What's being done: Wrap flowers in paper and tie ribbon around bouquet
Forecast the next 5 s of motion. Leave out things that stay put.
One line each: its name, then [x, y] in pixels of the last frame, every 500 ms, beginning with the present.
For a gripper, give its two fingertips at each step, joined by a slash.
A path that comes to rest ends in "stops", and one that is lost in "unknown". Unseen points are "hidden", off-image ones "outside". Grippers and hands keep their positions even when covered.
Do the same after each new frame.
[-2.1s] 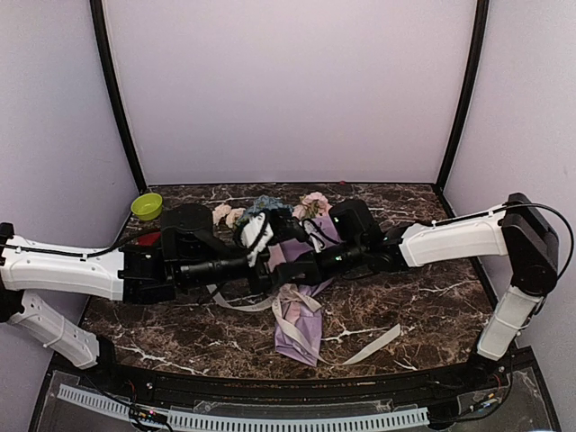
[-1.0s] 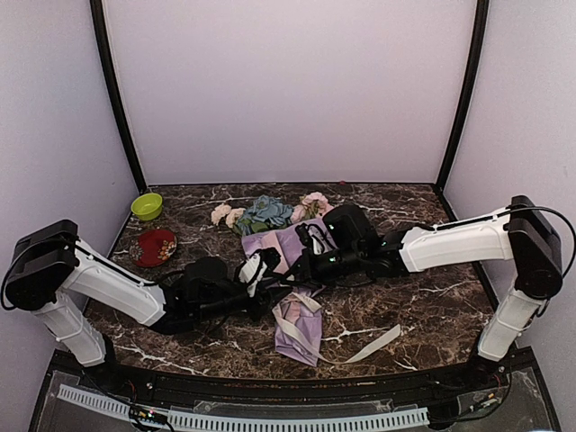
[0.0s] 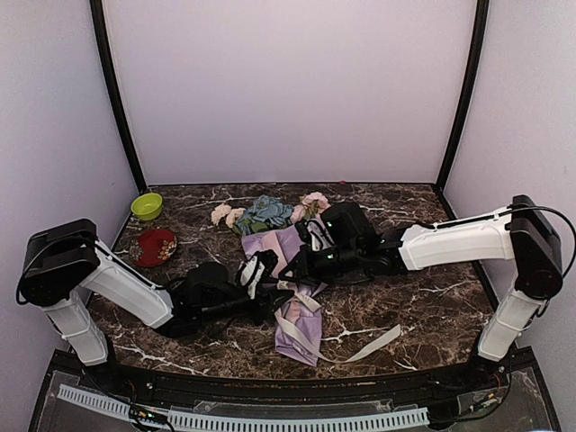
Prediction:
robot's right gripper: [280, 277]/[280, 277] [279, 277]/[280, 278] [285, 269]/[296, 272] [303, 291]/[305, 291] [294, 298]/[295, 298] [310, 277]/[312, 277] [276, 323]/[282, 317] [277, 329]/[281, 324] [280, 319]/[281, 318] [297, 296]/[298, 296] [302, 294]/[312, 290]

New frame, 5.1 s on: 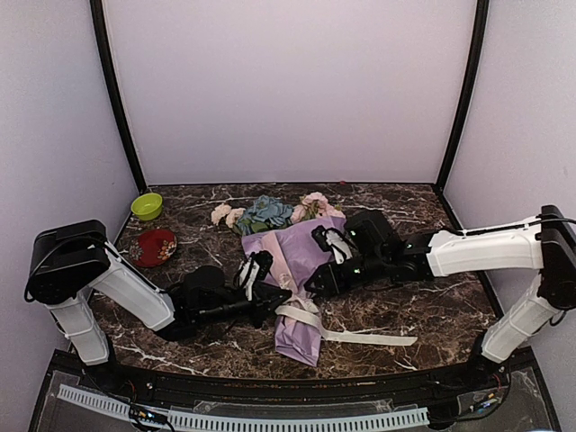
robot's left gripper: [290, 293]/[291, 293] [290, 295]/[291, 296] [293, 296]/[293, 296] [294, 293]/[295, 293] [294, 293]/[294, 293] [293, 292]/[296, 295] [278, 273]/[293, 289] [262, 266]/[276, 289] [256, 311]/[258, 331] [270, 315]/[271, 324] [276, 312]/[278, 320]
robot's right gripper: [305, 288]/[314, 285] [301, 307]/[303, 306] [291, 309]/[292, 309] [289, 306]/[290, 307] [281, 312]/[283, 312] [283, 313]/[284, 314] [285, 311]/[286, 312] [285, 311]/[286, 312] [286, 313]/[287, 313] [284, 311]/[285, 311] [282, 310]/[283, 311]

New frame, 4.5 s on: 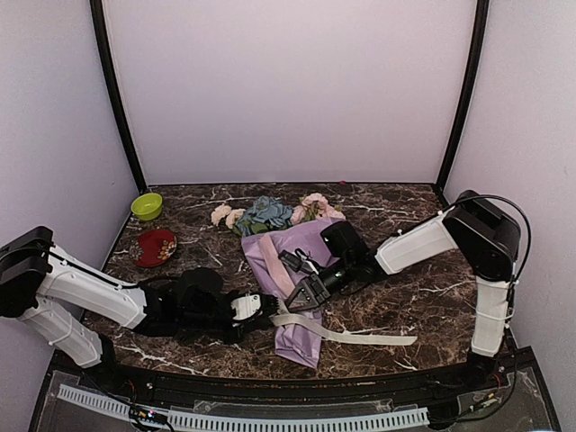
cream ribbon: [313, 326] [312, 326] [311, 325] [311, 325] [310, 324] [308, 321] [308, 319] [307, 318] [308, 317] stops
robot's left gripper: [270, 315]/[271, 324] [276, 312]/[278, 320] [278, 303]/[280, 310] [279, 304]/[281, 310] [277, 301]/[281, 310] [264, 293]/[270, 313] [255, 284]/[264, 310] [266, 287]/[271, 305] [271, 300]/[271, 301] [269, 305]/[269, 306] [273, 313]/[273, 314]
robot's right gripper: [284, 311]/[285, 311] [282, 310]/[283, 311] [283, 311]/[283, 311] [285, 313]/[286, 313] [286, 302]/[286, 302] [290, 305]/[290, 305] [292, 301]/[292, 301] [292, 302]/[292, 301] [296, 298]/[296, 298] [303, 282]/[304, 282] [301, 282]/[302, 282]

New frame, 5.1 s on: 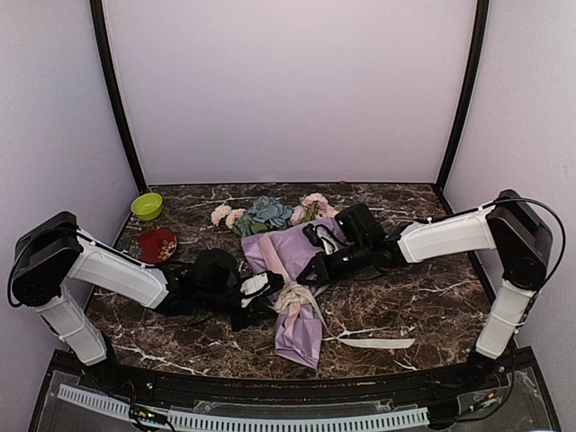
cream ribbon: [310, 313] [310, 315] [310, 316] [308, 312] [310, 309] [311, 305] [307, 304] [304, 305] [303, 305] [296, 303] [292, 303]
robot's left gripper: [274, 313]/[275, 314] [275, 313]/[275, 314] [275, 313]/[275, 314] [271, 315]/[271, 315] [263, 301]/[263, 301] [261, 299]/[261, 299] [260, 306]/[260, 306] [260, 307]/[260, 307] [258, 302]/[258, 303] [253, 305]/[253, 305] [241, 287]/[257, 305]
robot's right gripper: [298, 280]/[301, 280] [292, 286]/[298, 286] [293, 283]/[294, 283] [311, 269]/[312, 269] [358, 289]/[358, 289] [374, 291]/[374, 291] [352, 277]/[369, 281] [334, 288]/[351, 288] [354, 293]/[354, 293] [366, 298]/[366, 298] [361, 272]/[385, 276]

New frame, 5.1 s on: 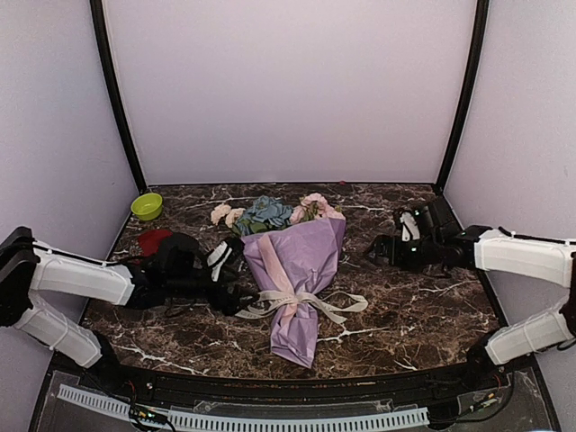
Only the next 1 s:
robot's left gripper: [239, 275]/[258, 296] [172, 199]/[204, 201] [151, 264]/[182, 259]
robot's right gripper: [364, 255]/[393, 261] [425, 189]/[456, 200] [428, 231]/[456, 246]

